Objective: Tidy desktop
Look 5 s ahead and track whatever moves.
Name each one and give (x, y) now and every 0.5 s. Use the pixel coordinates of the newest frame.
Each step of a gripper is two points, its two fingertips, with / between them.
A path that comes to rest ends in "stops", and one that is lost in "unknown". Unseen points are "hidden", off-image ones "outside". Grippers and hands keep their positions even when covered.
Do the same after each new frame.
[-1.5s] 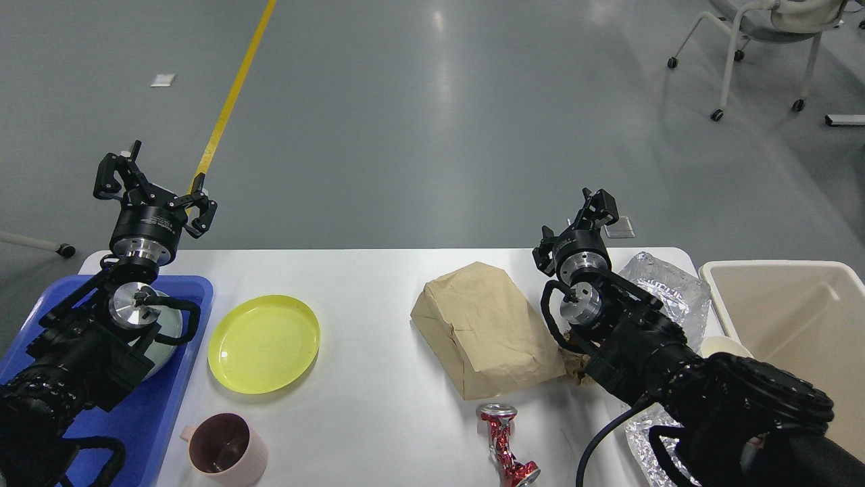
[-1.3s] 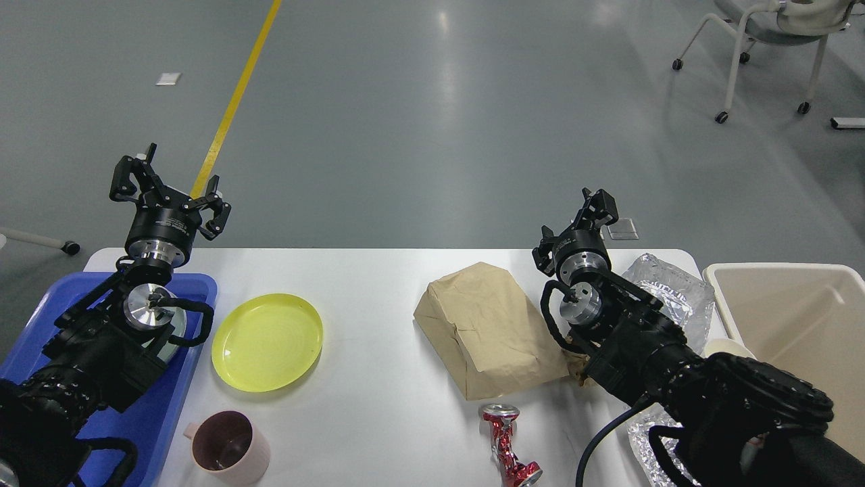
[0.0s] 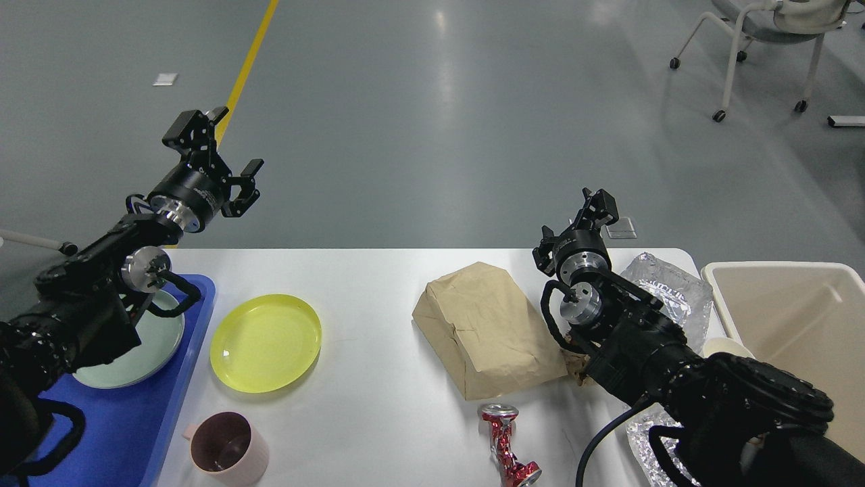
robot's left gripper: (224, 109)/(256, 157) (259, 75)/(251, 126) (260, 148)/(218, 176) (274, 215)/(220, 226) (200, 306)/(137, 300) (221, 384)/(158, 373) (213, 405)/(148, 393) (215, 407)/(153, 394) (233, 417)/(172, 402) (224, 439)/(163, 424) (225, 459)/(165, 446)

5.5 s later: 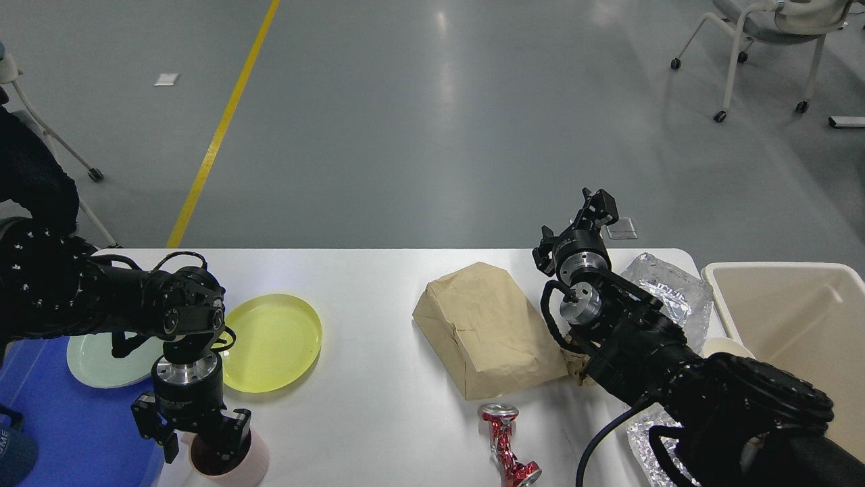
pink mug: (227, 453) (226, 453) (228, 437) (210, 352) (112, 372) (74, 412) (77, 437) (88, 448) stops
robot's left gripper: (219, 465)/(182, 458) (208, 455)/(190, 452) (205, 432)/(205, 432) (187, 349)/(187, 349) (72, 374)/(72, 374) (32, 432)/(32, 432) (48, 449)/(41, 451) (72, 449)/(39, 460) (77, 405)/(7, 425) (220, 316)/(172, 333) (249, 328)/(200, 339)

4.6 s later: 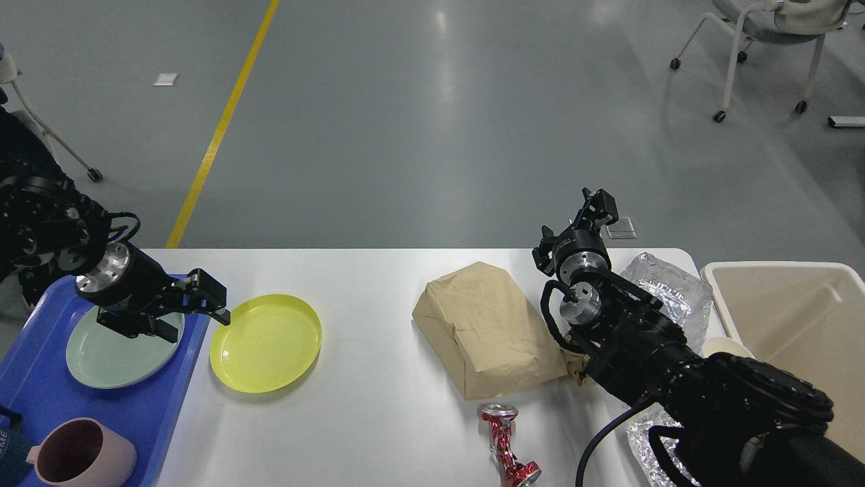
yellow plate: (265, 344) (265, 344) (265, 344) (265, 344) (265, 344) (266, 345) (273, 355) (283, 368) (266, 299) (188, 275) (144, 284)
robot's left gripper: (235, 315)/(187, 329) (244, 335)/(196, 349) (246, 347)/(201, 368) (251, 358)/(209, 381) (251, 368)/(214, 390) (245, 376)/(223, 388) (235, 392)/(229, 395) (233, 399)/(233, 399) (210, 313)/(210, 313) (123, 301)/(123, 301) (82, 314)/(82, 314)

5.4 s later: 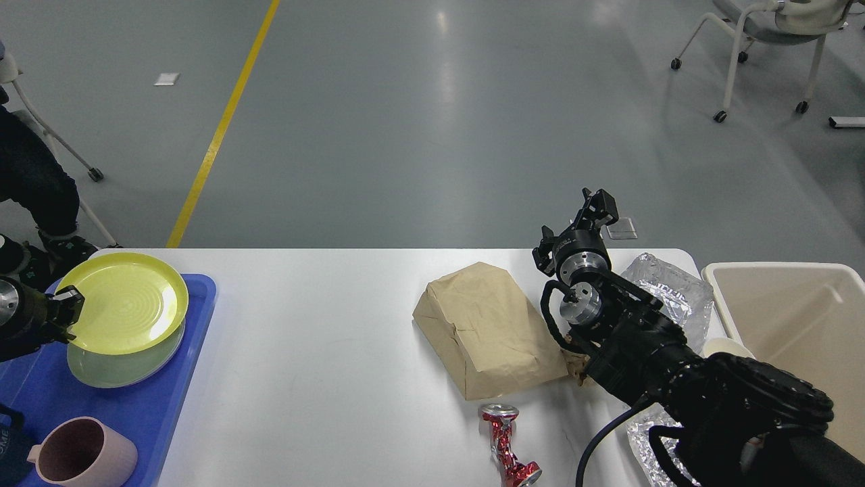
yellow plate: (120, 303) (122, 316) (126, 321) (128, 330) stops
robot's left gripper: (63, 331)/(63, 331) (61, 347)/(61, 347) (76, 346)/(62, 357) (90, 326)/(50, 359) (42, 246)/(9, 296) (78, 195)/(101, 247) (84, 181)/(138, 214) (85, 187)/(142, 215) (121, 179)/(176, 208) (142, 182)/(197, 212) (176, 214)/(227, 242)

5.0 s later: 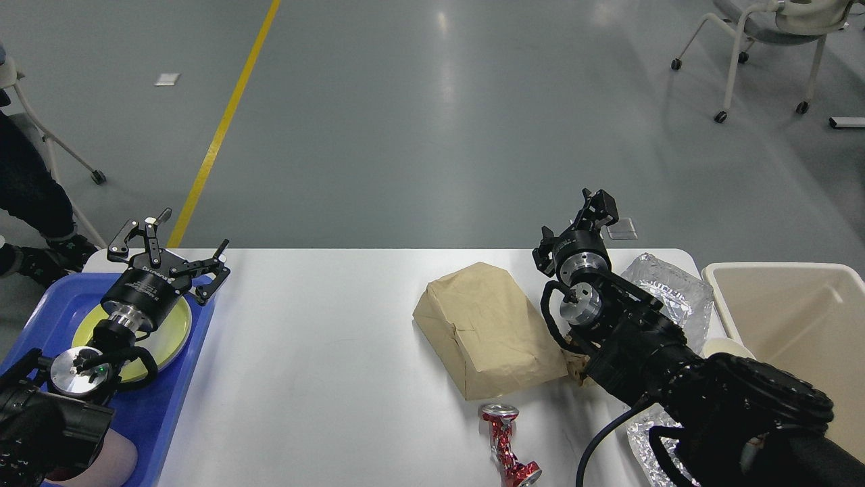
robot's right gripper: (584, 191)/(548, 225) (584, 190)/(548, 225) (584, 190)/(548, 225) (584, 190)/(548, 225) (584, 190)/(548, 225) (584, 190)/(548, 225) (583, 187)/(546, 222) (580, 159)/(543, 196) (605, 140)/(566, 176) (638, 133)/(597, 170) (630, 117)/(593, 158)

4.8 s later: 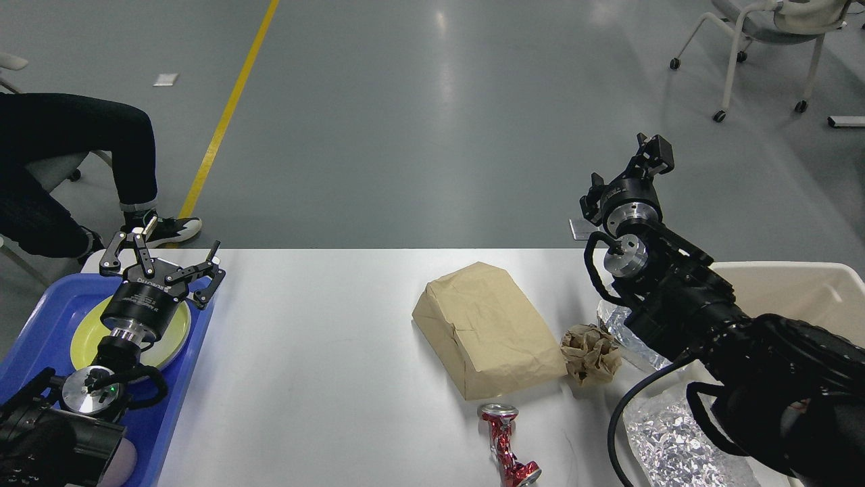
brown paper bag: (488, 331) (488, 331) (488, 331) (488, 331) (488, 331) (488, 331) (488, 331) (487, 336) (479, 329) (439, 254) (564, 142)
robot's right gripper: (640, 135)/(599, 171) (563, 110)/(555, 157) (497, 163)/(538, 181) (481, 225)/(535, 231) (429, 253)/(486, 253) (492, 326)/(542, 306) (451, 354)/(501, 342) (453, 350)/(472, 347) (463, 333)/(463, 333) (421, 265)/(421, 265) (545, 103)/(545, 103)

